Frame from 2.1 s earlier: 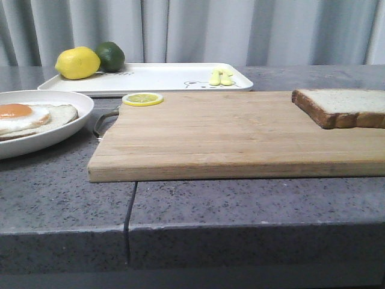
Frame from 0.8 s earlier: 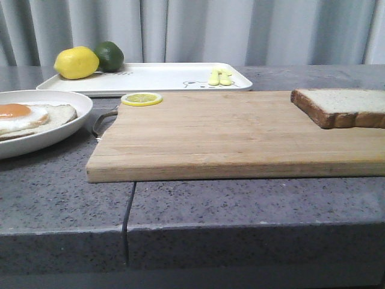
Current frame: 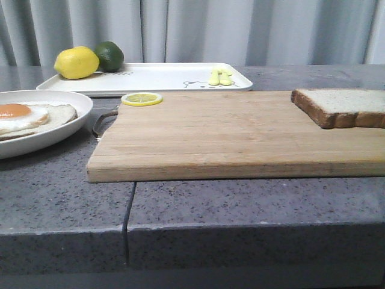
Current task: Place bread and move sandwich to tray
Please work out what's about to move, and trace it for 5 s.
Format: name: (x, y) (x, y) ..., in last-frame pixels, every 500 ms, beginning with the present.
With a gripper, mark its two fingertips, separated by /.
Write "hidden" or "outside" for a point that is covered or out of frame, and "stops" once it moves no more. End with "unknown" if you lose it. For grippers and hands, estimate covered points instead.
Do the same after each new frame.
white bread slice: (344, 108) (344, 108) (345, 106) (343, 83) (314, 39) (192, 29) (93, 36) (28, 68) (21, 89) (26, 98) (29, 104)
robot's right gripper: outside outside outside outside outside outside outside (47, 44)/(57, 54) (53, 72)/(62, 80) (57, 62)/(88, 91) outside/(118, 12)

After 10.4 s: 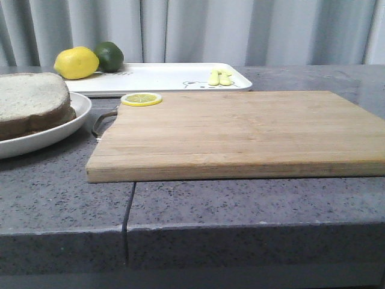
white bread slice: (28, 104) (28, 101) (39, 62) (65, 8) (109, 13) (142, 30) (153, 50) (152, 59) (152, 62) stops
round white plate: (32, 124) (30, 120) (37, 80) (58, 24) (99, 28) (133, 46) (144, 65) (143, 73) (143, 75) stops
robot's left gripper: outside outside outside outside (74, 7)/(74, 6) (116, 33)/(117, 32) (119, 43)/(120, 42) (120, 56)/(120, 55) (120, 58)/(121, 57) (120, 58)/(121, 57) (111, 60)/(124, 47)

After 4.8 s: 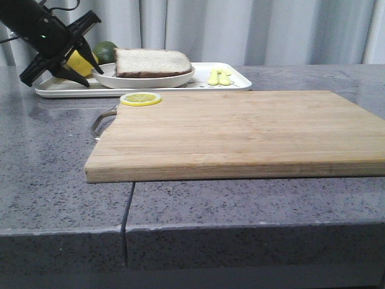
robot's left gripper: (114, 62)/(124, 51) (105, 38)/(120, 26) outside outside outside outside outside outside outside outside outside

